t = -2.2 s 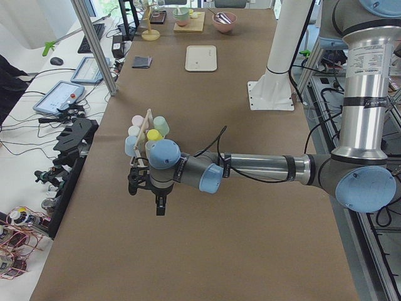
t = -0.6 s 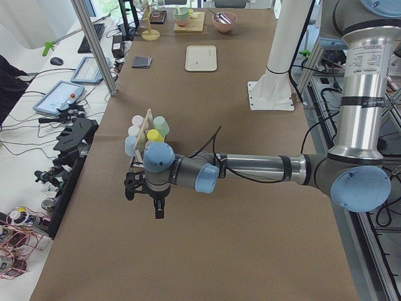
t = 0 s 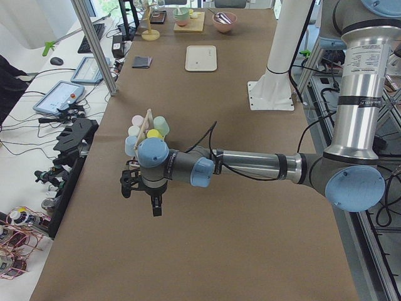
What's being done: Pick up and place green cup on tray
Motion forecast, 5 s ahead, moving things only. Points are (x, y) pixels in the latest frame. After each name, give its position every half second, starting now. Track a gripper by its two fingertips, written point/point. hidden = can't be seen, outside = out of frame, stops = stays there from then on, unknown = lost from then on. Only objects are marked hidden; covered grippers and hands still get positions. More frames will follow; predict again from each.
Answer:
robot's left gripper: (157, 212)/(157, 190) (154, 211)/(155, 190) (153, 208)/(153, 186) (155, 175)/(154, 155) (172, 134)/(173, 118) (190, 112)/(194, 100) (185, 108)/(199, 108) (170, 99)/(184, 111) (161, 100)/(172, 114) (159, 108)/(168, 121) (168, 111)/(175, 124)
robot's right gripper: (205, 1)/outside (204, 1)/outside (202, 2)/outside (202, 2)/outside (201, 2)/outside (197, 6)/(198, 3) (190, 21)/(191, 18) (191, 37)/(193, 33) (195, 45)/(197, 41) (198, 47)/(198, 43) (201, 47)/(201, 44)

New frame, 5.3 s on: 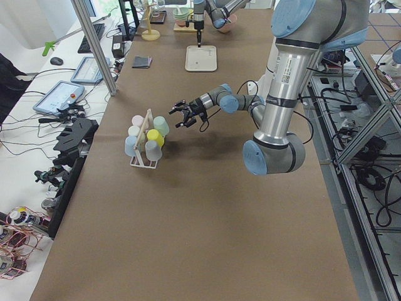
pale green cup: (161, 126) (161, 126) (161, 126) (161, 126) (161, 126) (160, 125) (159, 123) (158, 121) (158, 115) (160, 103) (161, 90)
cream rectangular tray: (201, 58) (201, 58) (201, 58) (201, 58) (201, 58) (201, 59) (201, 59) (196, 62) (192, 68) (194, 76) (197, 85)
robot's left gripper: (169, 114)/(175, 126) (168, 118)/(174, 129) (166, 119)/(172, 130) (162, 118)/(167, 129) (157, 124)/(162, 135) (155, 123)/(160, 134) (154, 121)/(159, 131) (153, 121)/(157, 128) (152, 113)/(155, 121) (153, 99)/(156, 108) (155, 84)/(157, 95)
robot's right gripper: (200, 47)/(199, 45) (197, 47)/(197, 46) (198, 47)/(198, 45) (198, 47)/(199, 45) (198, 48)/(199, 46) (199, 48)/(199, 47) (199, 48)/(199, 48) (196, 49)/(196, 49) (190, 56)/(190, 56) (188, 67)/(188, 67) (189, 73)/(189, 73)

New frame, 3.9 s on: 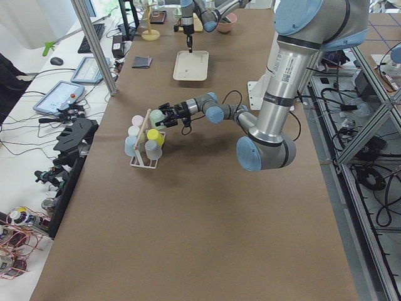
pale green cup: (157, 119) (159, 106) (161, 93) (163, 80) (169, 77) (176, 75) (182, 73) (190, 73) (192, 75) (192, 79) (193, 82)
cream rectangular tray: (191, 66) (194, 74) (196, 83) (198, 91) (199, 93) stops
robot's left gripper: (152, 116)/(155, 124) (153, 103)/(156, 111) (154, 87)/(157, 97) (156, 75)/(159, 87) (161, 80)/(167, 89) (168, 78)/(177, 82) (179, 72)/(188, 71) (187, 72)/(197, 69) (189, 78)/(198, 75) (189, 83)/(198, 79) (189, 86)/(198, 82)
robot's right gripper: (191, 53)/(191, 53) (188, 64)/(189, 64) (188, 72)/(188, 72) (195, 75)/(195, 74) (197, 76)/(197, 76) (197, 77)/(197, 77) (197, 77)/(197, 77) (196, 78)/(196, 73) (195, 73)/(195, 66) (189, 56)/(188, 49) (188, 39)/(188, 31)

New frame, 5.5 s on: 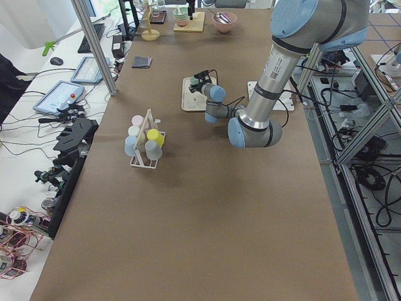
robot's left gripper: (191, 85)/(200, 82) (191, 85)/(200, 82) (191, 84)/(200, 81) (190, 83)/(200, 79) (189, 82)/(201, 77) (190, 64)/(202, 59) (182, 51)/(192, 47) (145, 68)/(155, 67) (120, 111)/(130, 103) (129, 153)/(136, 138) (150, 189)/(153, 168)
robot's right gripper: (192, 20)/(194, 13) (201, 7)/(202, 1) (204, 4)/outside stops

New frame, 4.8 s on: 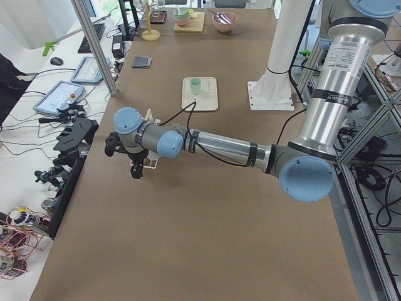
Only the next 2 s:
robot's left gripper: (141, 176)/(146, 156) (171, 213)/(170, 191) (177, 223)/(175, 201) stops

